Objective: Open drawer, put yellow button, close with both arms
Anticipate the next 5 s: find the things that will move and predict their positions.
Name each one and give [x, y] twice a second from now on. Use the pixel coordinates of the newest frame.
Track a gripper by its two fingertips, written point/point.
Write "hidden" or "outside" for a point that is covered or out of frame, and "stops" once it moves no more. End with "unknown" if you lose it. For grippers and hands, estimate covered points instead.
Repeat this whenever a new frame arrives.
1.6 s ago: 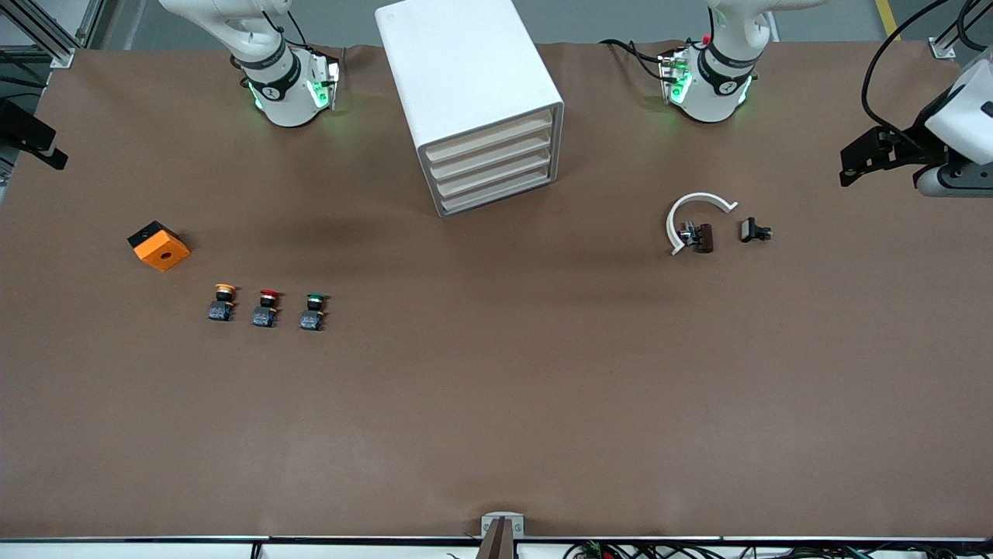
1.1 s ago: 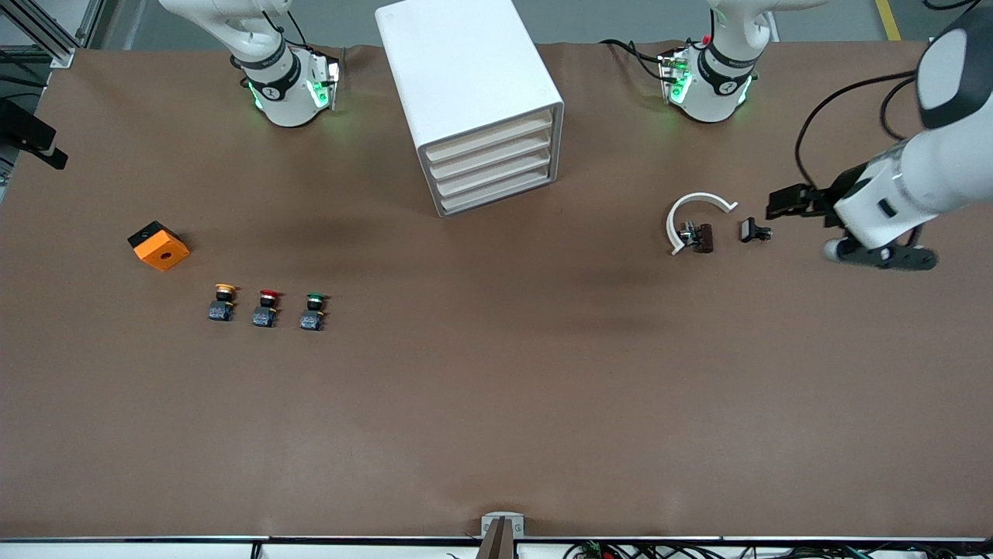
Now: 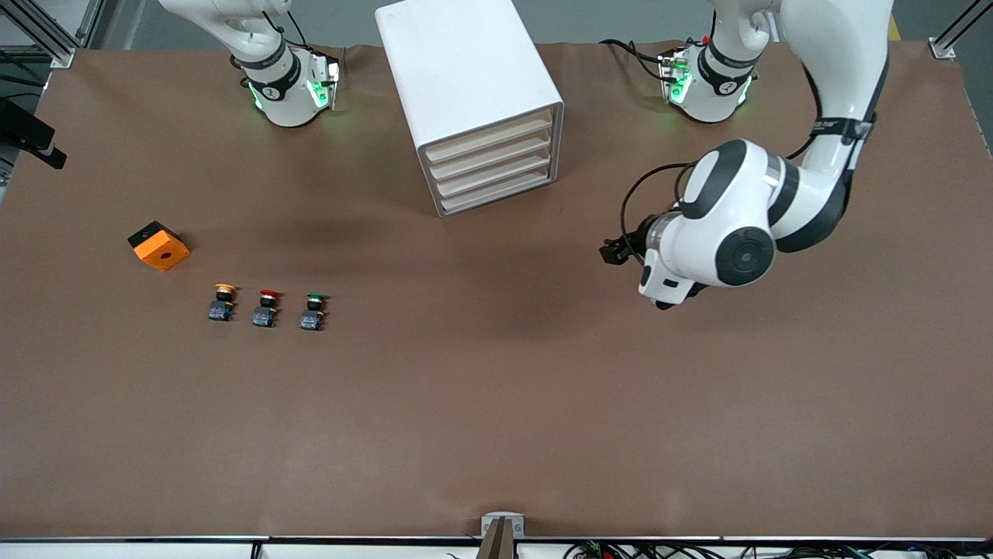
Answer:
white cabinet drawer: [476, 93] [476, 93] [476, 93] [476, 93] [476, 93] [476, 93] [476, 93] [476, 93] [476, 93] [477, 96] [489, 124]
robot's left gripper: [608, 244]/[648, 221] [588, 243]/[612, 205] [586, 199]/[604, 164] [565, 178]/[578, 148] [551, 174]/[557, 146] [542, 156]/[544, 136] [535, 147]/[536, 130] [527, 133]/[527, 121] [527, 130]/[527, 126] [528, 134]/[528, 130] [542, 153]/[542, 149]
robot's right gripper: outside/[61, 162] [44, 202]/[104, 204] [60, 222]/[118, 223] [70, 248]/[125, 251] [127, 290]/[173, 296] [167, 306]/[208, 311] [186, 311]/[225, 316] [191, 309]/[230, 314] [195, 308]/[234, 313] [209, 309]/[229, 312] [207, 302]/[224, 305]

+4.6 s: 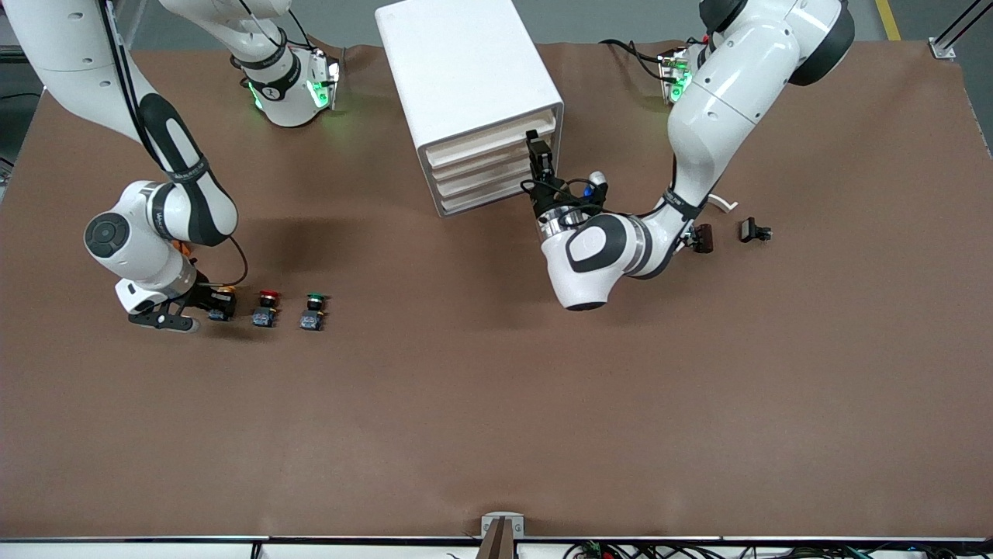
yellow push button: [220, 303] [216, 295] [281, 255] [371, 214] [461, 174] [485, 175] [509, 176] stops
white cabinet drawer: [478, 98] [490, 129] [496, 144] [500, 154] [504, 165] stops
robot's left gripper: [530, 136]/[530, 131] [543, 155]/[543, 151] [551, 170]/[552, 166] [563, 187]/[563, 183] [565, 190]/[565, 185] [574, 203]/[578, 183] [583, 207]/[591, 180] [601, 205]/[619, 173] [605, 195]/[638, 159] [590, 220]/[631, 190] [567, 263]/[609, 239]
robot's right gripper: [210, 309]/[228, 312] [207, 300]/[224, 304] [272, 260]/[289, 269] [381, 218]/[397, 231] [448, 179]/[462, 193] [491, 176]/[504, 190] [504, 171]/[518, 186] [493, 165]/[523, 197] [414, 202]/[452, 234] [213, 223]/[268, 242] [59, 231]/[121, 235]

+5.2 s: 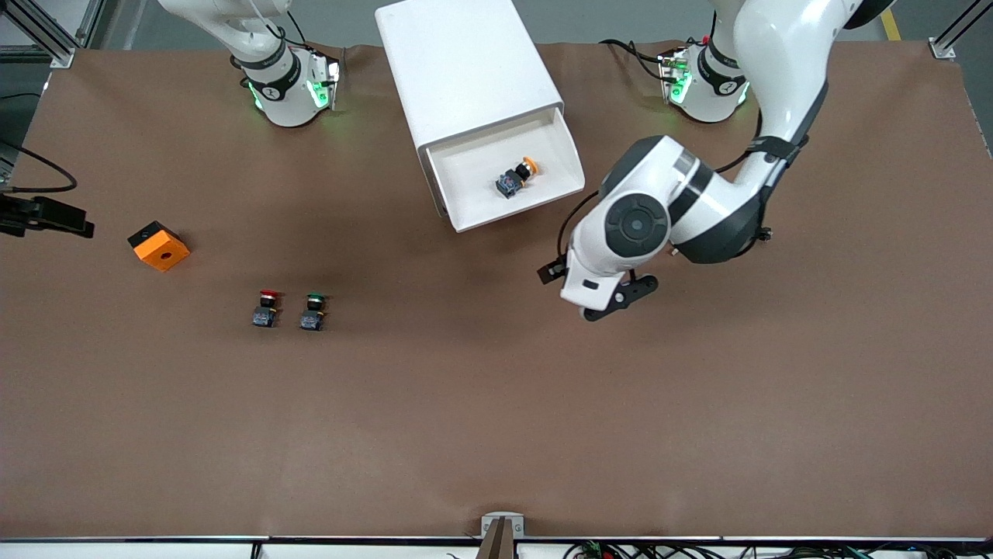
yellow push button: [517, 177] [517, 177] [517, 177] [516, 176] [513, 170] [507, 156] [500, 144] [495, 135] hidden hidden hidden
white cabinet drawer: [504, 165] [504, 165] [504, 165] [504, 164] [501, 157] [496, 143] [491, 130] [486, 120] [481, 107] [478, 98] [477, 95]
robot's left gripper: [553, 272]/[595, 250] [532, 275]/[575, 256] [505, 262]/[550, 250] [503, 240]/[546, 232] [509, 215]/[553, 207] [504, 197]/[548, 188] [498, 187]/[541, 178] [487, 171]/[530, 161] [481, 165]/[523, 152] [474, 157]/[515, 143] [473, 157]/[513, 141]
robot's right gripper: [25, 230]/[89, 231] outside/[54, 229] outside/[65, 215] outside/[35, 186] outside/[50, 186] outside/[51, 166] outside/[53, 160] stops

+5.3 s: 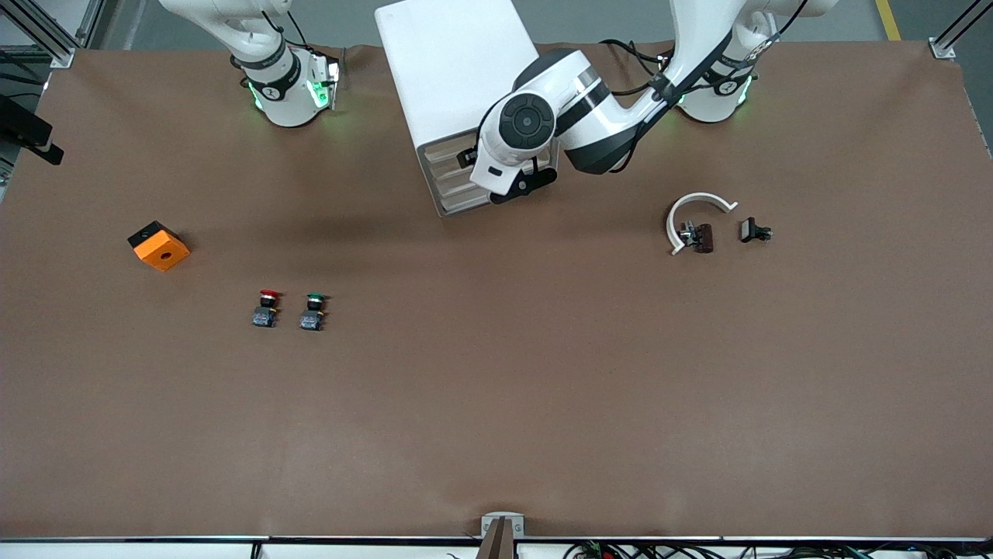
robot's left gripper: [472, 158]/[512, 141] [479, 195]/[518, 173] [526, 237]/[560, 206] [576, 255]/[608, 221] [671, 253]/[712, 224] [747, 255]/[798, 239] [810, 210]/[866, 204] [827, 178]/[888, 173] [845, 151]/[910, 146] [835, 159]/[899, 155] [836, 157]/[901, 154]

